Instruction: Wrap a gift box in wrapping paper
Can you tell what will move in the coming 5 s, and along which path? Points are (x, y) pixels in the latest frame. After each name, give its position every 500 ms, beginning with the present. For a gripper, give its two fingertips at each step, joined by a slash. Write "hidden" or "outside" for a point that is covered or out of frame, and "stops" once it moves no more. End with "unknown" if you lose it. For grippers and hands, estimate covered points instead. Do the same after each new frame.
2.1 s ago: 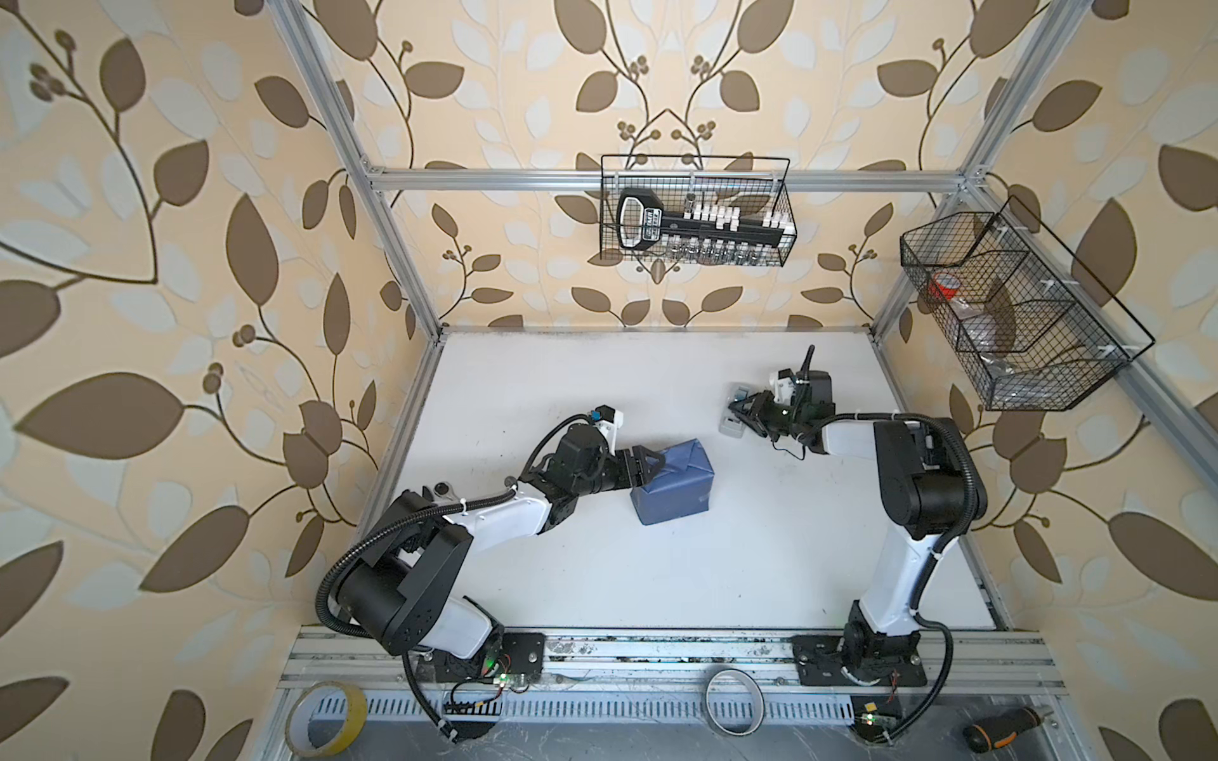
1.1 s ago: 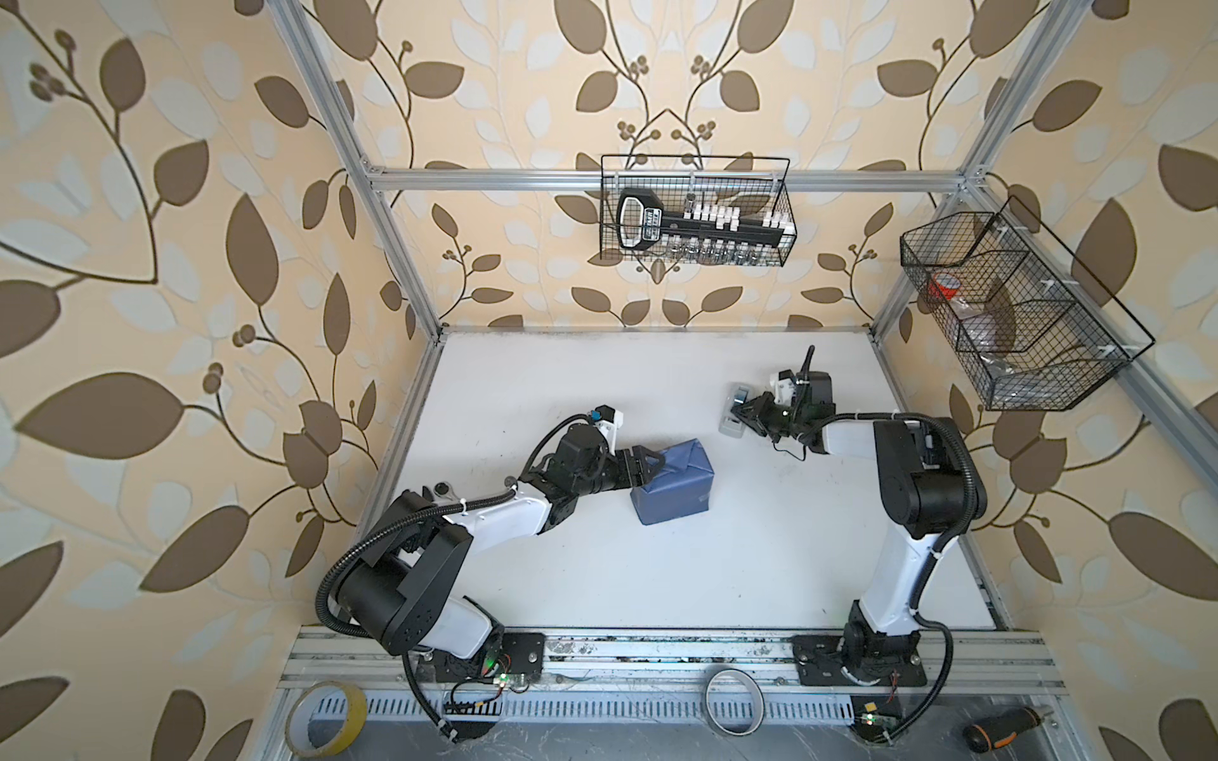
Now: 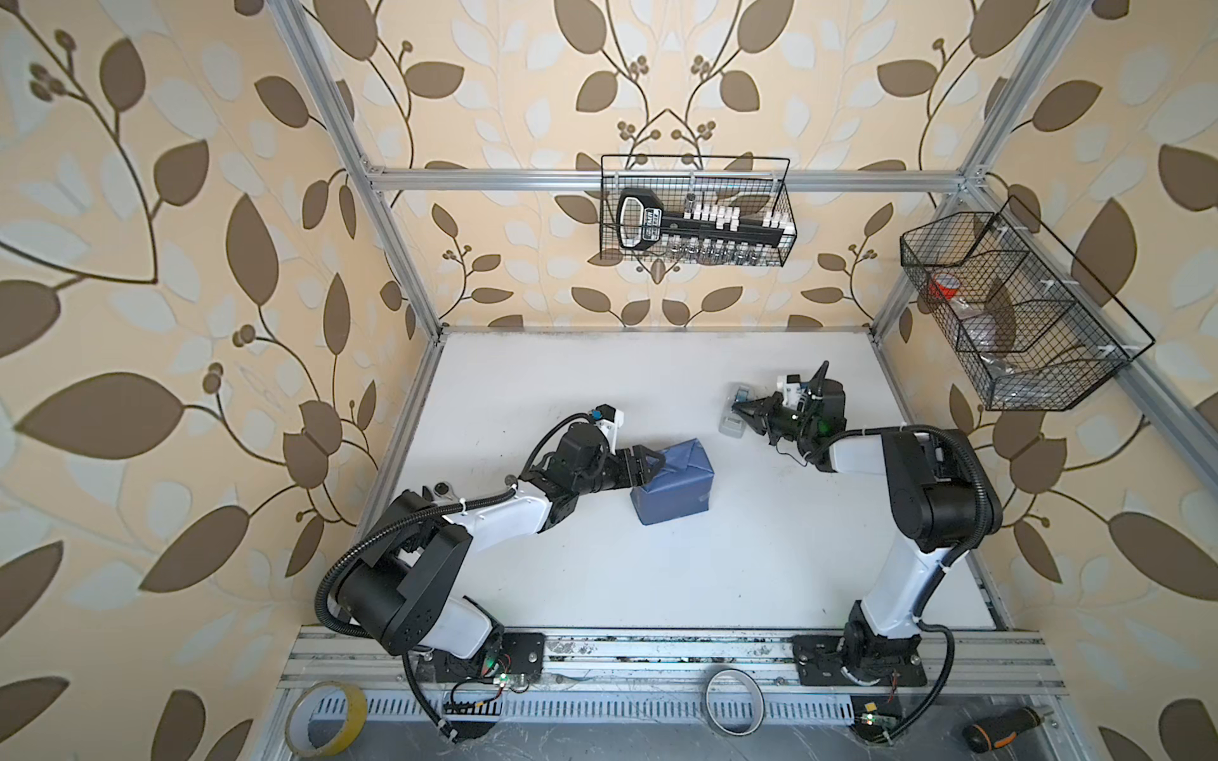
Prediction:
robot's right gripper: (734, 405)/(734, 406) (728, 425)/(729, 425) (730, 434)/(730, 435) (740, 444)/(740, 445) (704, 444)/(705, 444) (684, 465)/(685, 465) stops

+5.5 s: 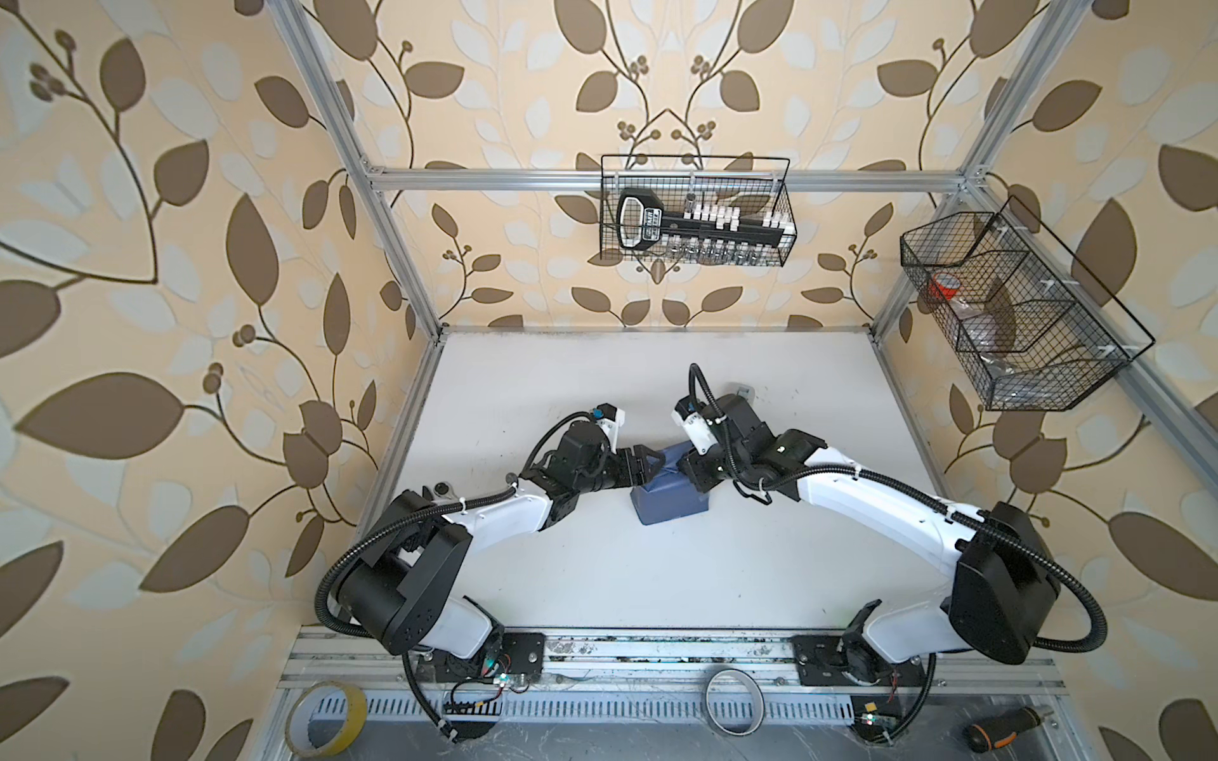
blue wrapped gift box: (670, 483) (670, 483) (670, 483) (670, 483) (670, 483) (671, 482) (671, 482) (670, 481) (671, 480) (664, 475) (652, 446)
robot's left gripper: (636, 464)/(662, 460) (636, 464)/(663, 460) (636, 464)/(663, 460) (637, 464)/(663, 460) (637, 463)/(664, 460) (637, 463)/(663, 460) (637, 463)/(664, 459) (638, 462)/(664, 459) (635, 451)/(667, 447) (602, 433)/(633, 427) (578, 448)/(613, 441)
robot's right gripper: (679, 466)/(689, 461) (681, 467)/(697, 457) (683, 460)/(688, 457) (684, 470)/(685, 470) (690, 474)/(690, 474) (676, 462)/(676, 461) (679, 437)/(681, 437) (682, 466)/(684, 465) (703, 478)/(712, 474) (667, 493)/(675, 488) (662, 435)/(673, 432)

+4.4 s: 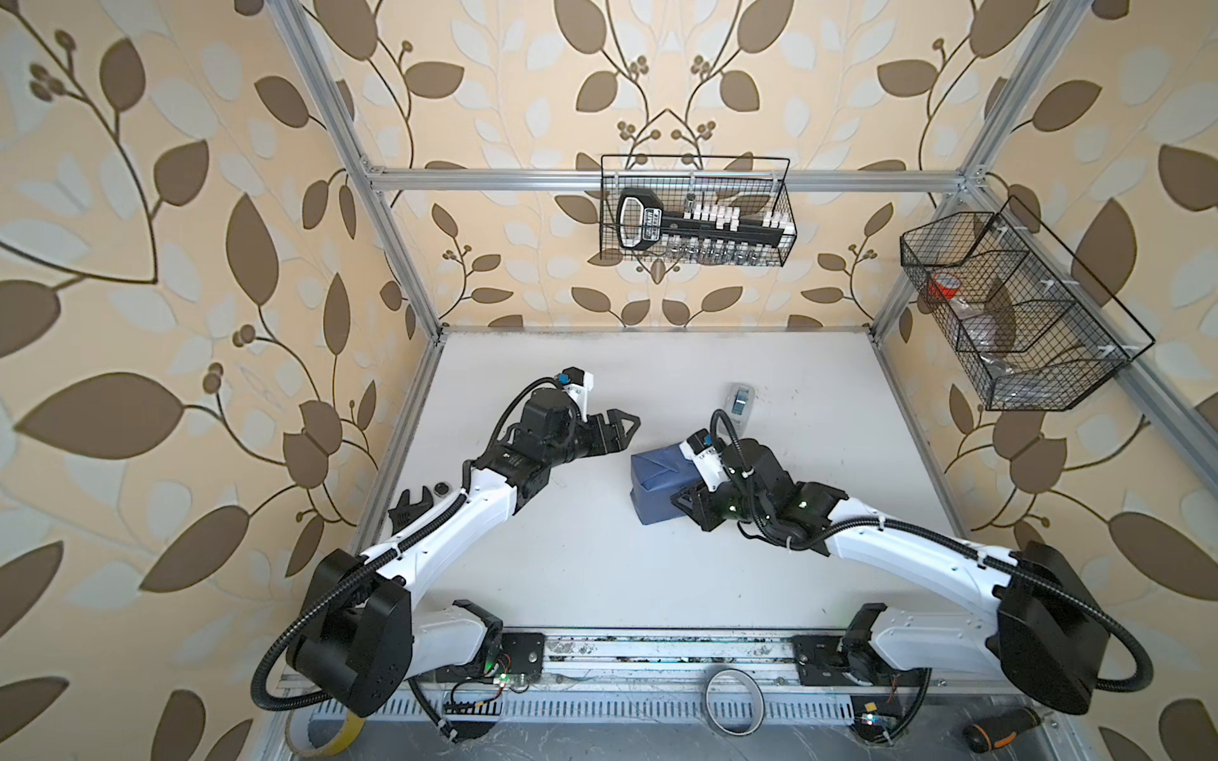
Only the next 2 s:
blue wrapped gift box: (666, 481) (654, 451) (648, 434) stops
robot's left gripper: (608, 427)/(639, 421) (585, 448)/(617, 441) (515, 431)/(563, 422) (481, 439)/(527, 433) (496, 451)/(540, 448)
robot's right gripper: (673, 500)/(681, 495) (656, 439)/(665, 437) (766, 397)/(813, 399) (804, 441)/(854, 449) (807, 435)/(857, 444)

